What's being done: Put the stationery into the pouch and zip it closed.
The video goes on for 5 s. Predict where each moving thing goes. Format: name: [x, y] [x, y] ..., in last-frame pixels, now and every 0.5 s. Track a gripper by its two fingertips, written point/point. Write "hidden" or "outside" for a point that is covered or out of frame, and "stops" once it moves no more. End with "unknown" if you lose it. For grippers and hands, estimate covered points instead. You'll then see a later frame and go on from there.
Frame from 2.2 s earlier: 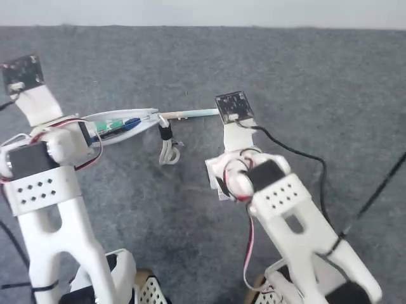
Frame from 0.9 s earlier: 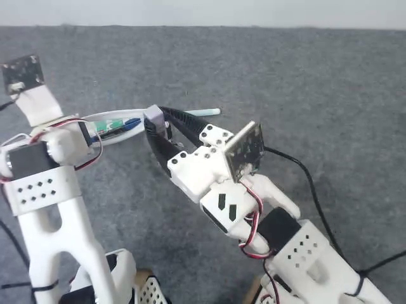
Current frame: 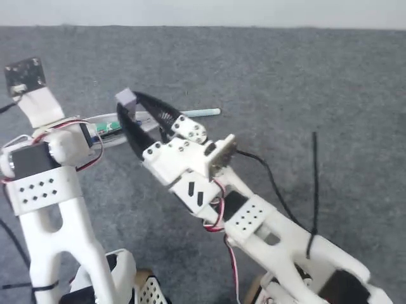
lavender eraser: [127, 101] [120, 115] [122, 117] [115, 123] [109, 130] [103, 136] stops
right gripper: [119, 104]/[133, 92] [112, 115]/[127, 101] [114, 117]/[136, 96] [131, 108]/[154, 91] [149, 99]/[173, 87] [168, 86]/[192, 80] [184, 84]/[204, 89] [192, 104]/[208, 98] [196, 119]/[209, 103] [200, 117]/[210, 102] [204, 112]/[213, 99]

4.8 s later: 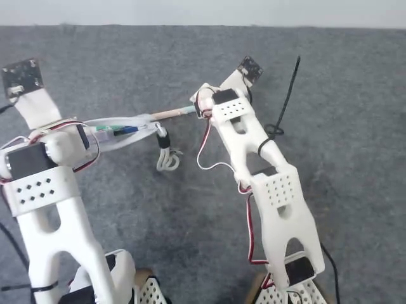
pastel pink and blue pen: [181, 111] [181, 112] [183, 113] [183, 113] [184, 114] [187, 121] [187, 121] [187, 120] [187, 120] [187, 122] [187, 126]
right gripper: [203, 113]/[212, 99] [206, 112]/[215, 98] [207, 115]/[216, 102] [206, 115]/[215, 102] [211, 118]/[219, 104] [217, 129]/[221, 110] [216, 123]/[222, 107] [216, 120]/[223, 106] [215, 118]/[223, 103] [214, 114]/[223, 102] [213, 120]/[222, 108]

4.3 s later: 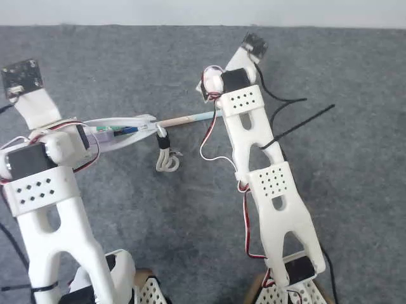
pastel pink and blue pen: [187, 120] [187, 125] [188, 129] [188, 134] [188, 134] [189, 135] [193, 138] [200, 144] [206, 145] [208, 153] [203, 168]
right gripper: [215, 111]/[223, 99] [213, 118]/[222, 106] [212, 124]/[222, 112] [210, 130]/[221, 119] [211, 124]/[221, 114] [215, 125]/[225, 120] [217, 125]/[227, 127] [215, 122]/[226, 129] [214, 117]/[227, 122] [212, 117]/[227, 120] [200, 127]/[216, 129]

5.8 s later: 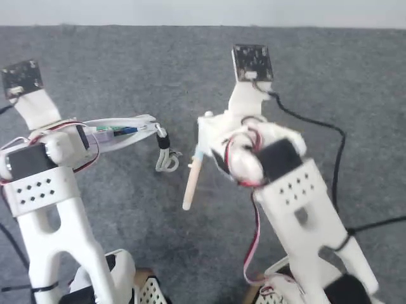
pastel pink and blue pen: [197, 161] [184, 155] [171, 149] [160, 130] [152, 117] [139, 123] [123, 134] [115, 135] stops
right gripper: [198, 123]/[214, 125] [189, 123]/[205, 121] [180, 122]/[196, 119] [174, 111]/[190, 105] [164, 102]/[180, 94] [146, 111]/[159, 104] [129, 134]/[144, 118] [130, 143]/[150, 118] [140, 142]/[160, 120] [147, 142]/[166, 122] [153, 141]/[173, 124]

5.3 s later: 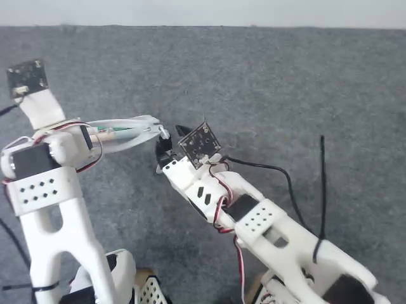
translucent mesh zipper pouch: [114, 135] [114, 135] [114, 135] [116, 136] [118, 137] [127, 139] [149, 138] [169, 143] [192, 156] [206, 173] [224, 159]
pastel pink and blue pen: [115, 135] [115, 135] [115, 135] [116, 136] [118, 138] [126, 139] [149, 141] [169, 143] [197, 156] [208, 171] [219, 163]
left gripper: [83, 132]/[93, 140] [83, 132]/[93, 140] [83, 132]/[93, 140] [84, 133]/[94, 140] [84, 134]/[95, 140] [89, 133]/[107, 137] [112, 123]/[139, 129] [143, 116]/[177, 126] [165, 120]/[210, 137] [150, 111]/[194, 128] [126, 112]/[170, 125]
right gripper: [157, 141]/[176, 125] [155, 139]/[174, 122] [154, 138]/[172, 120] [156, 142]/[168, 131] [161, 156]/[169, 149] [156, 185]/[165, 176] [151, 209]/[161, 194] [151, 217]/[160, 202] [151, 217]/[160, 202] [157, 211]/[167, 196] [181, 184]/[197, 172]

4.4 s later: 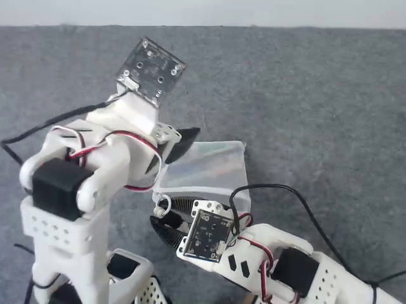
translucent mesh zipper pouch: [202, 176] [225, 161] [223, 153] [222, 145] [221, 139] [222, 139] [222, 138] [216, 133] [211, 130] [210, 138] [206, 138]
pastel pink and blue pen: [206, 174] [219, 163] hidden hidden hidden hidden hidden hidden hidden hidden hidden
left gripper: [156, 111]/[200, 129] [124, 109]/[168, 121] [133, 125]/[178, 142] [142, 140]/[187, 164] [152, 153]/[197, 181] [162, 141]/[203, 168] [174, 140]/[201, 165] [174, 147]/[188, 157] [171, 149]/[181, 155] [172, 140]/[197, 159] [175, 136]/[201, 157]
right gripper: [151, 217]/[160, 202] [181, 187]/[196, 174] [184, 173]/[199, 161] [187, 160]/[201, 149] [190, 149]/[203, 139] [192, 148]/[205, 138] [191, 150]/[204, 139] [194, 144]/[208, 135] [196, 139]/[210, 132] [197, 141]/[211, 134] [197, 144]/[210, 136]

